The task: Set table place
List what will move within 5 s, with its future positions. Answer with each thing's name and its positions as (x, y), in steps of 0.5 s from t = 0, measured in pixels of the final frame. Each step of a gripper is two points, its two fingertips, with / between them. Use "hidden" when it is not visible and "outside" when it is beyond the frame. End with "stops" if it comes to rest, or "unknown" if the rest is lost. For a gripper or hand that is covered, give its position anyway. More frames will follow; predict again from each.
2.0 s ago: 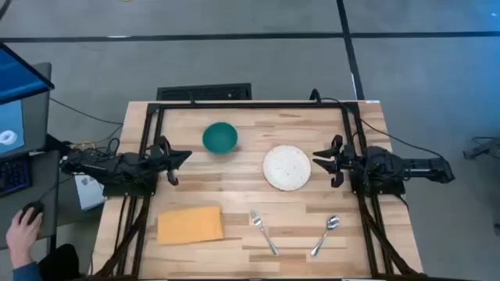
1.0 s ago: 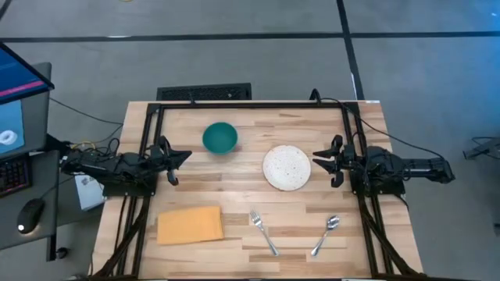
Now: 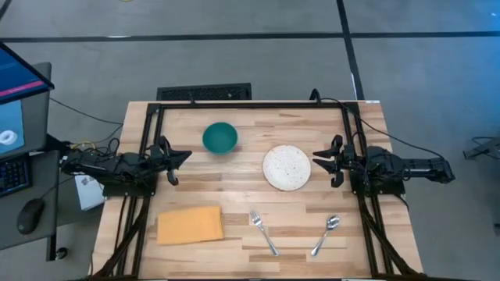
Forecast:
robot's right gripper: (313, 160)/(313, 153) (313, 160)/(313, 153) (313, 160)/(313, 153) (314, 158)/(313, 153) (308, 157)/(309, 154) (309, 150)/(310, 145) (310, 149)/(310, 142) (303, 156)/(309, 152) (304, 160)/(312, 159) (300, 163)/(309, 161) (298, 164)/(307, 163)

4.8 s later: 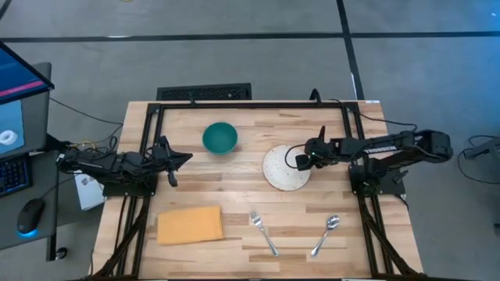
white speckled plate: (287, 168) (285, 168) (279, 171) (265, 175) (259, 173) (256, 175) (253, 178) (250, 182) stops
robot's right gripper: (300, 165)/(310, 163) (298, 165)/(306, 163) (298, 165)/(300, 165) (281, 161)/(282, 161) (278, 161)/(278, 161) (276, 163)/(277, 163) (268, 169)/(268, 168) (267, 171)/(269, 170) (271, 171)/(273, 170) (267, 162)/(269, 159) (266, 162)/(271, 156)

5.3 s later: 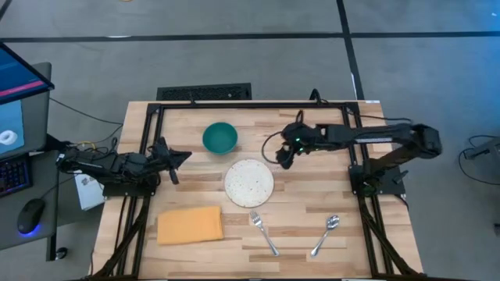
green bowl: (220, 138) (220, 138) (220, 138) (220, 138) (220, 138) (220, 138) (222, 139) (231, 142) (238, 154) (243, 168) (247, 178)
robot's left gripper: (192, 152)/(192, 152) (191, 152)/(191, 152) (193, 146)/(195, 148) (191, 131)/(196, 135) (199, 122)/(205, 126) (209, 126)/(215, 130) (212, 129)/(212, 130) (222, 127)/(222, 127) (242, 153)/(242, 153) (247, 163)/(247, 163) (246, 163)/(246, 163)
robot's right gripper: (277, 152)/(283, 143) (309, 140)/(318, 131) (308, 144)/(316, 135) (304, 145)/(312, 137) (303, 147)/(311, 139) (303, 148)/(311, 140) (304, 148)/(311, 140) (302, 150)/(310, 141) (299, 150)/(308, 142) (299, 151)/(307, 143) (298, 155)/(306, 146)

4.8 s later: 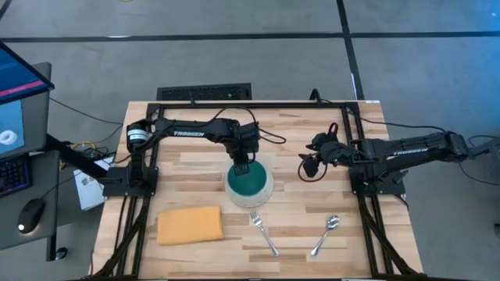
robot's left gripper: (246, 163)/(246, 163) (245, 165)/(245, 165) (246, 163)/(246, 164) (243, 164)/(243, 165) (244, 159)/(245, 160) (242, 159)/(242, 161) (243, 151)/(244, 159) (236, 135)/(238, 144) (221, 148)/(223, 157) (218, 157)/(219, 166) (218, 165)/(218, 174)
robot's right gripper: (298, 155)/(306, 146) (298, 155)/(306, 146) (299, 155)/(307, 147) (299, 156)/(307, 147) (299, 156)/(307, 147) (299, 156)/(307, 147) (299, 156)/(307, 147) (299, 158)/(307, 149) (285, 172)/(291, 161) (272, 202)/(280, 191) (260, 222)/(268, 210)

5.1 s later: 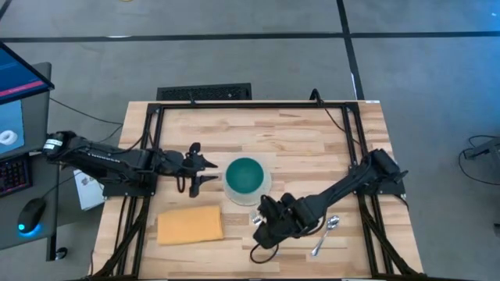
silver fork: (263, 232) (263, 232) (263, 232) (263, 232) (264, 231) (264, 231) (265, 230) (268, 226) (274, 211) (282, 188) (283, 181)
robot's right gripper: (260, 225)/(269, 214) (262, 234)/(271, 223) (258, 236)/(266, 225) (260, 239)/(269, 229) (259, 240)/(268, 229) (264, 234)/(271, 227) (268, 229)/(269, 227) (271, 226)/(272, 225) (282, 212)/(284, 211) (283, 186)/(285, 186) (286, 182)/(287, 182)

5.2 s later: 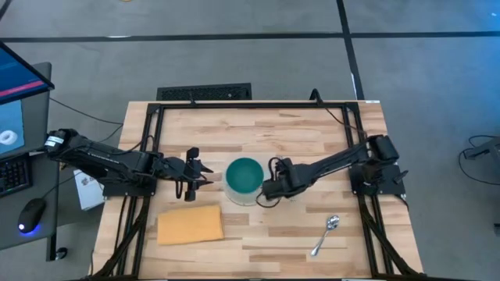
robot's right gripper: (285, 180)/(286, 180) (284, 179)/(285, 179) (281, 178)/(283, 178) (280, 179)/(283, 180) (280, 180)/(284, 180) (278, 180)/(284, 180) (279, 179)/(288, 179) (289, 188)/(298, 185) (309, 230)/(320, 230) (319, 237)/(329, 236) (319, 244)/(328, 243)

